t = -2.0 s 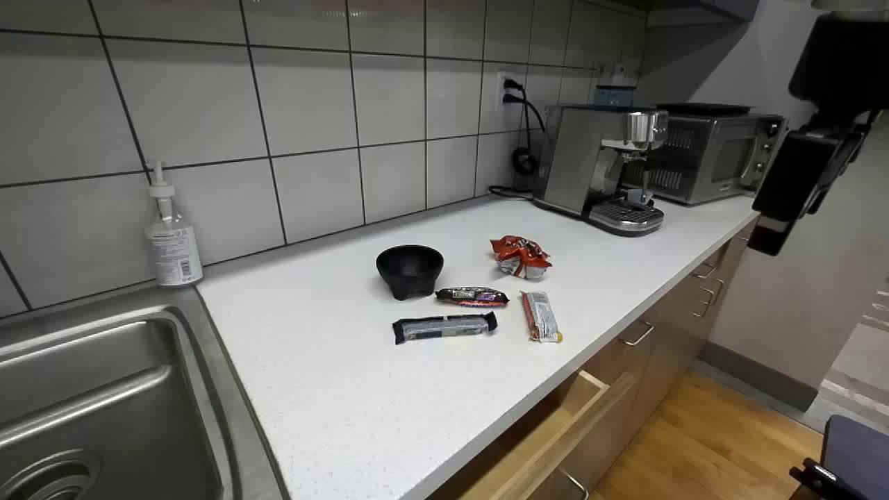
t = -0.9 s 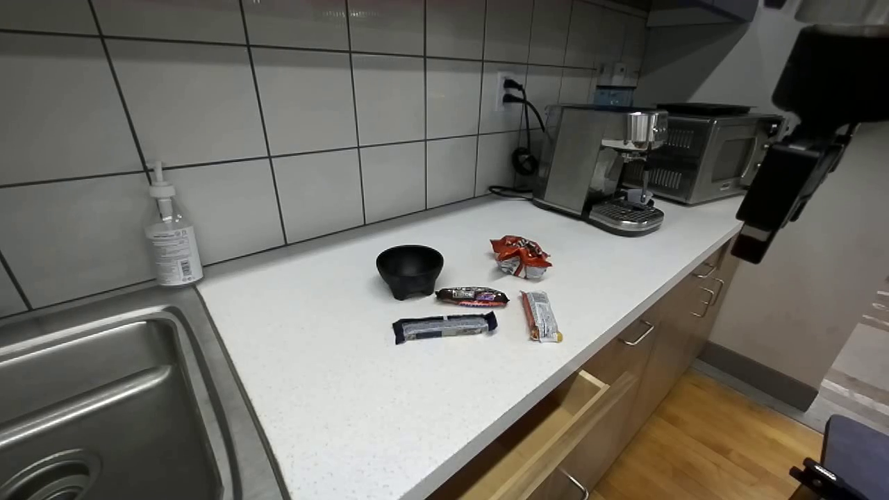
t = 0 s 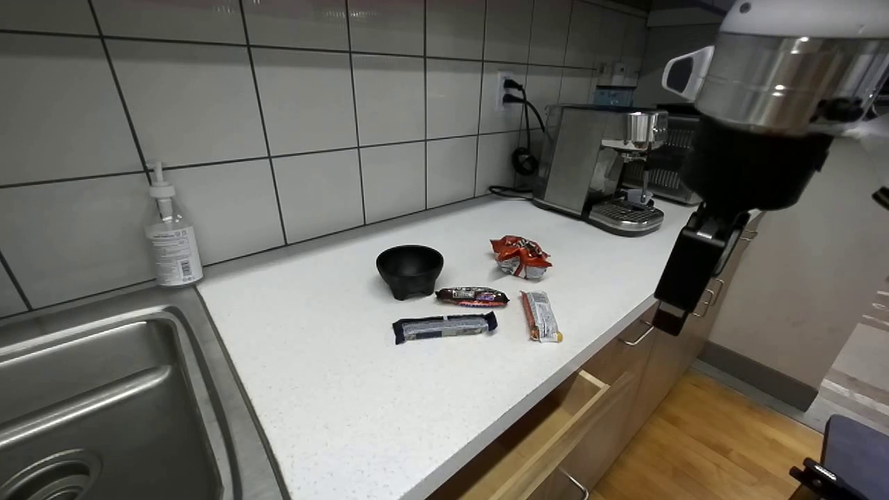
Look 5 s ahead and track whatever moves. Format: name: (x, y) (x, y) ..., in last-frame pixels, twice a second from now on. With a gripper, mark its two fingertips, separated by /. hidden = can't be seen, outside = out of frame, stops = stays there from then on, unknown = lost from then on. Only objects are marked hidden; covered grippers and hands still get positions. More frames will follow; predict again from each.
gripper: (690, 278)/(666, 326) (655, 332)/(630, 393) (624, 374)/(585, 440) (599, 397)/(548, 459) (583, 417)/(529, 478) (561, 431)/(506, 484) (535, 441)/(484, 493) (519, 455)/outside (509, 455)/outside (510, 461)/outside (521, 481)/outside

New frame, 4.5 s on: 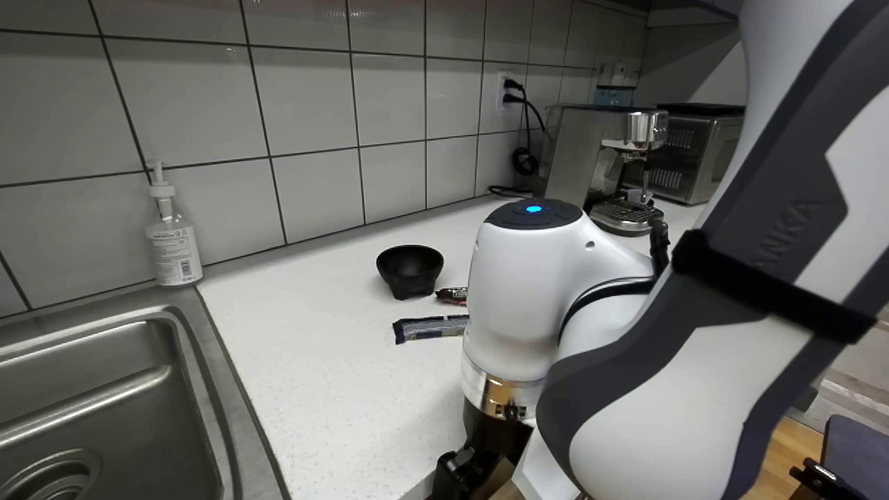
wooden drawer: (535, 444) (547, 448) (560, 451) (584, 458) (599, 462) stops
gripper: (509, 462)/outside (522, 482)/outside outside outside outside outside (634, 481)/outside (607, 411)/(543, 453) (575, 350)/(509, 374) (566, 331)/(501, 345) (587, 319)/(524, 327)

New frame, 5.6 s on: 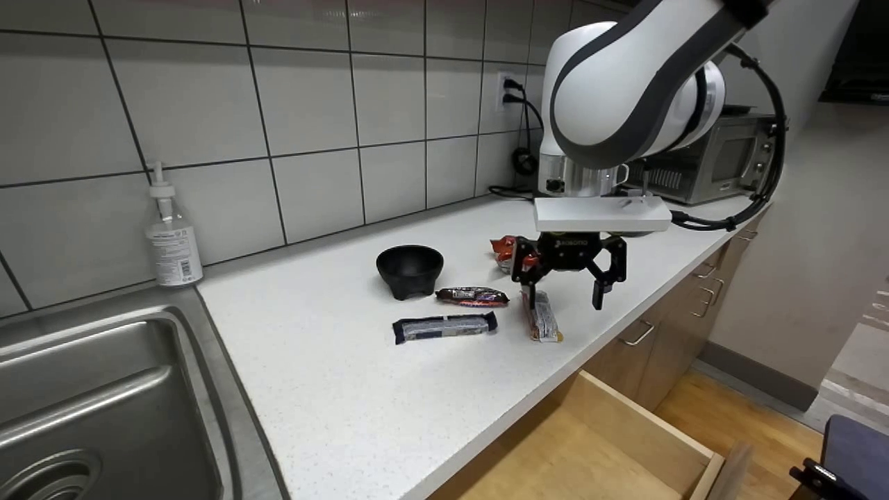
orange and silver snack bar: (540, 317) (540, 317) (540, 317) (540, 317) (540, 317) (539, 317) (537, 318) (551, 325) (586, 358) (627, 395) (668, 433)
gripper: (594, 306)/(534, 307) (589, 311)/(532, 310) (578, 312)/(525, 312) (563, 308)/(513, 309) (557, 309)/(508, 311) (545, 313)/(515, 314) (541, 313)/(519, 314) (552, 316)/(530, 318) (580, 340)/(557, 344) (628, 384)/(604, 391) (663, 418)/(640, 428)

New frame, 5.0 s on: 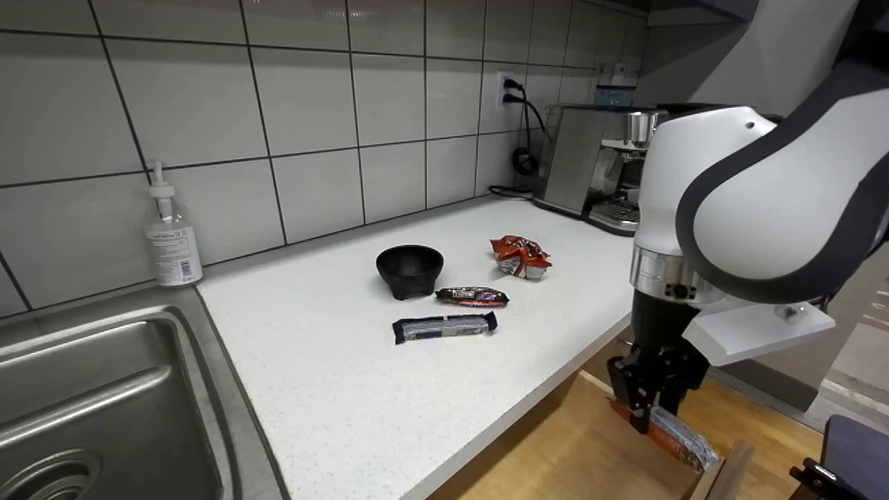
orange and silver snack bar: (668, 433) (672, 435) (658, 444) (627, 471) stops
gripper: (663, 418)/(640, 428) (668, 419)/(647, 431) (660, 425)/(639, 437) (652, 417)/(620, 435) (647, 398)/(602, 423) (636, 369)/(590, 393) (627, 345)/(584, 369) (601, 299)/(571, 326) (573, 281)/(554, 310) (543, 267)/(530, 296) (517, 260)/(511, 290)

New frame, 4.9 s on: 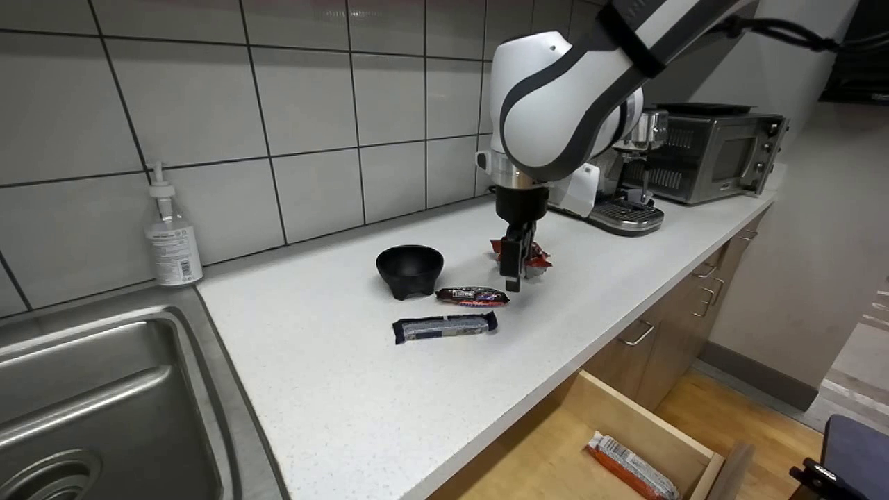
dark brown candy bar: (472, 296) (472, 296) (473, 294) (473, 291) (474, 289) (475, 285) (484, 277) (505, 279) (536, 300) (564, 321) (594, 349)
gripper: (523, 260)/(516, 290) (500, 267)/(497, 296) (484, 275)/(483, 304) (476, 279)/(474, 302) (473, 288)/(472, 295) (474, 288)/(474, 293) (481, 276)/(480, 280) (503, 279)/(503, 284) (533, 299)/(534, 303) (562, 322)/(564, 328) (586, 346)/(589, 353)

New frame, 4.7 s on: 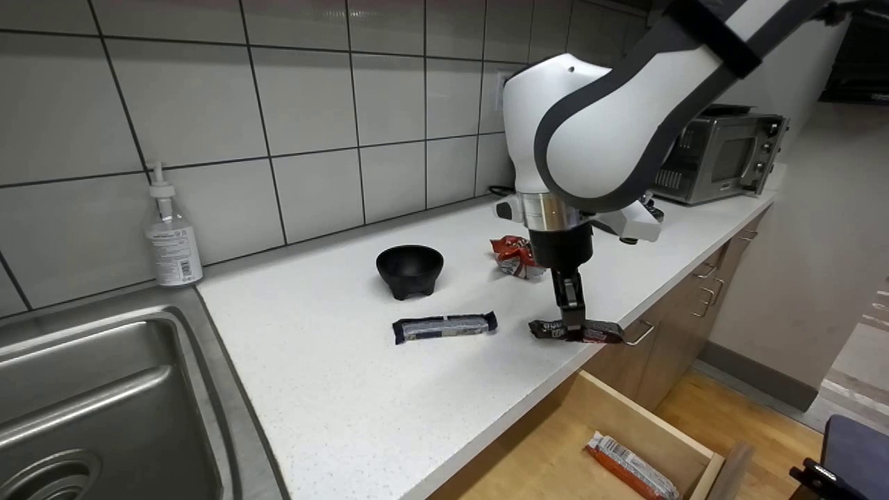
dark brown candy bar: (576, 331) (609, 364) (617, 388) (621, 411) (608, 424) (601, 445) (594, 466) (589, 481) stops
gripper: (573, 332)/(575, 338) (603, 364)/(607, 371) (632, 398)/(636, 407) (615, 409)/(618, 418) (602, 422)/(605, 431) (600, 411)/(605, 436) (595, 386)/(607, 440) (591, 364)/(603, 417) (564, 331)/(575, 379) (525, 307)/(535, 352) (483, 289)/(495, 334)

